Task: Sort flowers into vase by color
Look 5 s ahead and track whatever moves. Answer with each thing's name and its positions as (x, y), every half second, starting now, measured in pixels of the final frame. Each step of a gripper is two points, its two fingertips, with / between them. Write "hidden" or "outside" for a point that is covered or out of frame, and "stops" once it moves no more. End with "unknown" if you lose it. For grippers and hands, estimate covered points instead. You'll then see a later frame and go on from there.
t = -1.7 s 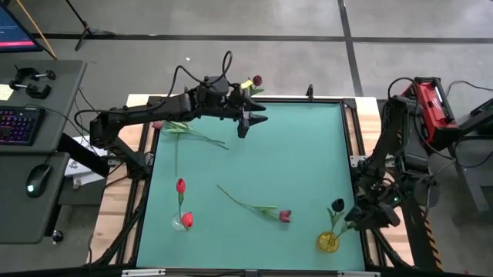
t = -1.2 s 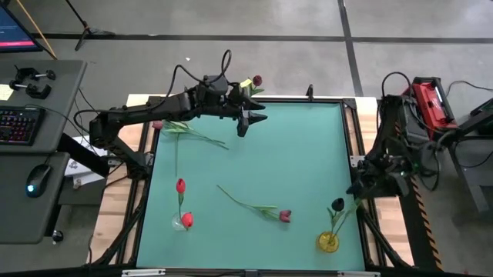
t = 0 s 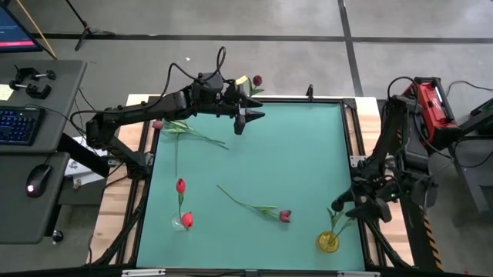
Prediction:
dark red tulip: (260, 208) (260, 208) (260, 208) (260, 208) (260, 208) (260, 208) (260, 208) (262, 195) (267, 143) (249, 82) (229, 60)
robot's left gripper: (262, 105)/(264, 114) (262, 107)/(264, 115) (251, 140)/(250, 148) (246, 136)/(246, 144) (247, 159)/(247, 167) (254, 203)/(251, 212) (258, 202)/(255, 211) (256, 199)/(256, 200) (266, 147)/(266, 147) (248, 93)/(248, 93) (236, 69)/(236, 69)
robot's right gripper: (346, 214)/(337, 202) (350, 187)/(339, 176) (343, 145)/(341, 136) (331, 144)/(335, 136) (295, 149)/(299, 138) (294, 148)/(295, 138) (294, 148)/(295, 138) (294, 148)/(295, 138) (295, 147)/(295, 137) (294, 147)/(295, 137) (289, 144)/(292, 136)

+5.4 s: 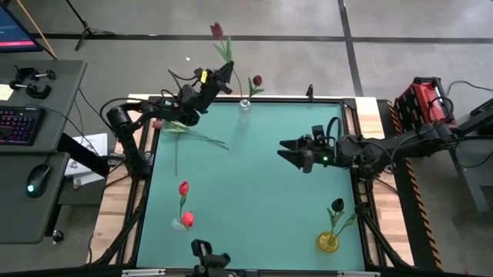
dark red tulip: (228, 56) (229, 57) (231, 61) (239, 73) (246, 85) (247, 93) (248, 102) (257, 99) (256, 103) stops
robot's left gripper: (232, 61)/(232, 61) (233, 63)/(233, 63) (234, 64)/(234, 64) (244, 75)/(244, 75) (246, 80)/(249, 84) (241, 86)/(243, 94) (224, 105)/(226, 113) (205, 122)/(209, 129) (187, 128)/(191, 136) (184, 134)/(187, 142) (184, 128)/(185, 137)

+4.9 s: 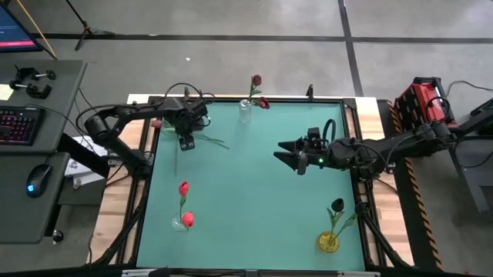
dark red tulip: (187, 132) (187, 132) (187, 131) (188, 129) (189, 127) (190, 131) (200, 141) (209, 151) (217, 158) (222, 163) (228, 168)
black tulip: (191, 131) (191, 131) (191, 129) (192, 128) (192, 127) (191, 128) (193, 125) (195, 123) stops
robot's left gripper: (185, 132)/(186, 141) (187, 128)/(188, 137) (188, 130)/(188, 139) (185, 121)/(185, 131) (191, 122)/(191, 131) (191, 130)/(191, 130) (198, 127)/(198, 127) (214, 151)/(214, 151) (228, 153)/(228, 153) (241, 157)/(241, 157) (241, 156)/(241, 156)
robot's right gripper: (274, 153)/(278, 144) (274, 152)/(278, 145) (274, 152)/(278, 145) (274, 152)/(277, 145) (274, 152)/(278, 145) (274, 153)/(278, 145) (276, 156)/(278, 147) (275, 163)/(275, 151) (257, 162)/(263, 140) (243, 159)/(240, 141) (242, 149)/(241, 142)

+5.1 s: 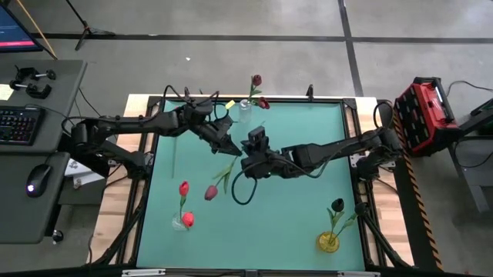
dark red tulip: (229, 168) (234, 160) (239, 151) (247, 94) (240, 100) (240, 100) (227, 84) (214, 73) (210, 64) (227, 65) (232, 68)
robot's left gripper: (241, 155)/(241, 155) (241, 143)/(241, 142) (234, 104)/(234, 103) (237, 91)/(235, 96) (248, 104)/(243, 118) (247, 104)/(244, 115) (243, 99)/(243, 99) (218, 77)/(218, 77) (215, 71)/(215, 71) (230, 75)/(230, 75) (230, 69)/(230, 69)
robot's right gripper: (242, 146)/(241, 142) (242, 146)/(242, 146) (258, 143)/(258, 143) (249, 121)/(249, 121) (243, 124)/(243, 124) (243, 129)/(243, 129) (245, 122)/(247, 115) (270, 115)/(275, 98) (282, 111)/(286, 95) stops

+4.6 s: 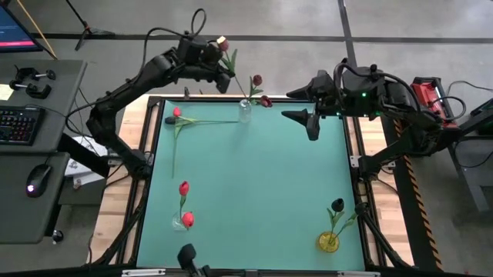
dark red tulip: (231, 66) (232, 69) (233, 72) (243, 85) (246, 92) stops
bright red tulip: (176, 137) (176, 137) (176, 137) (176, 137) (176, 137) (176, 137) (176, 137) (176, 137) (177, 135) (177, 131) (177, 121)
robot's left gripper: (232, 74)/(232, 74) (232, 71)/(232, 71) (233, 78)/(233, 78) (232, 82)/(236, 90) (208, 73)/(214, 83) (187, 110)/(195, 115) (170, 136)/(180, 139) (173, 133)/(181, 133) (177, 136)/(178, 136) (177, 136)/(177, 136) (170, 109)/(170, 109)
robot's right gripper: (282, 112)/(286, 96) (282, 112)/(286, 96) (282, 112)/(286, 96) (281, 112)/(286, 96) (281, 112)/(286, 96) (282, 116)/(287, 101) (280, 122)/(284, 106) (264, 126)/(269, 111) stops

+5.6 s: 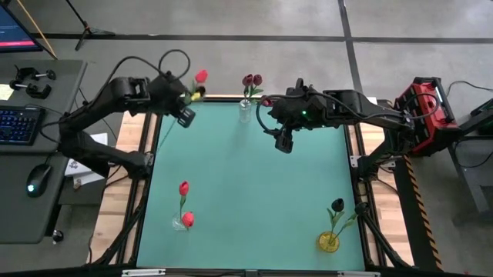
bright red tulip: (184, 105) (190, 113) (189, 116) (168, 142) (143, 181) (149, 185) (160, 185) (169, 190) (186, 191) stops
black tulip: (189, 96) (236, 137) stops
robot's left gripper: (183, 104)/(183, 104) (191, 115)/(191, 115) (194, 124)/(194, 124) (173, 141)/(173, 141) (148, 194)/(148, 194) (153, 194)/(153, 194) (163, 191)/(163, 191) (171, 192)/(171, 192) (175, 193)/(169, 201) (172, 178)/(163, 189) (163, 133)/(160, 142)
robot's right gripper: (264, 131)/(268, 115) (264, 131)/(268, 115) (265, 131)/(268, 115) (259, 134)/(262, 119) (241, 132)/(246, 120) (238, 137)/(244, 126) stops

